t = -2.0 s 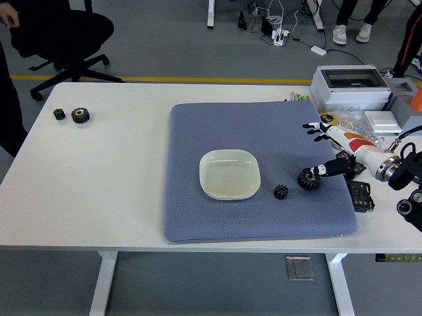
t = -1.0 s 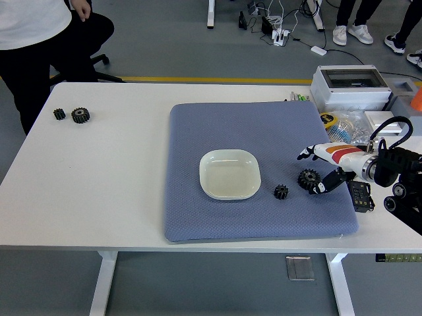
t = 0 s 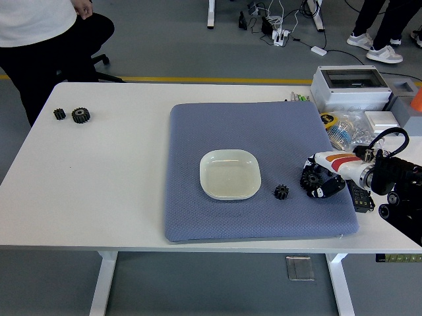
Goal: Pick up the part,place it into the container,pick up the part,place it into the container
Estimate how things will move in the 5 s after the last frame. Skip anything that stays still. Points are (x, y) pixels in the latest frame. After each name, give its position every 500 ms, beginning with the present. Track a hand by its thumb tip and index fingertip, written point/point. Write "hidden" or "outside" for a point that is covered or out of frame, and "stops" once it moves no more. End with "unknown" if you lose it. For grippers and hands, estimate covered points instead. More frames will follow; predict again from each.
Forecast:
large black gear: (311, 180) (311, 177) (307, 163) (260, 154) (239, 162) (234, 182) (235, 187) stops
white and black robot hand: (308, 194)/(303, 173) (308, 189)/(303, 169) (303, 176)/(298, 156) (258, 168)/(249, 147) (238, 175)/(229, 154) (231, 185)/(211, 149) (248, 172)/(229, 126) (277, 178)/(267, 142) (285, 197)/(278, 168) (280, 203)/(274, 174) (278, 205)/(276, 183)

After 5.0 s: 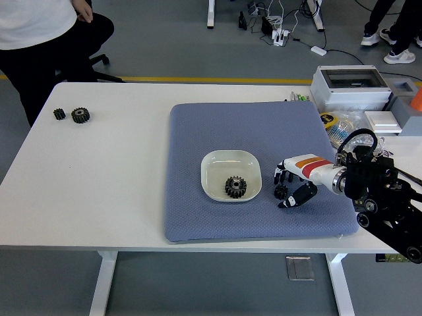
small black gear: (281, 192) (280, 192) (282, 192) (286, 191) (288, 188) (287, 181) (280, 172) (241, 162) (232, 164) (232, 171) (232, 174)
white and black robot hand: (278, 205)/(276, 183) (277, 200)/(274, 185) (278, 200)/(275, 186) (283, 200)/(275, 184) (285, 197)/(276, 181) (283, 190)/(275, 174) (276, 180)/(268, 165) (238, 172)/(228, 157) (229, 173)/(220, 158) (228, 167)/(223, 147) (255, 126)/(258, 109)

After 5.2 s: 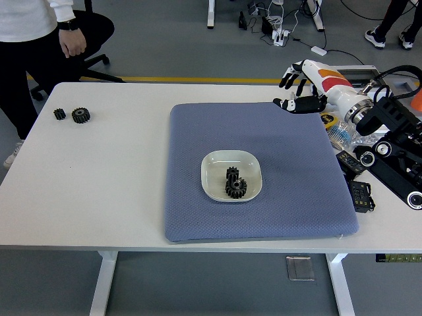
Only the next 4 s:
white and black robot hand: (274, 101)/(280, 86) (347, 95)/(361, 92) (388, 88)/(382, 97) (416, 84)/(392, 91) (417, 86)/(392, 91) (421, 84)/(399, 88) (421, 84)/(400, 89) (421, 82)/(399, 88) (421, 80)/(400, 86)

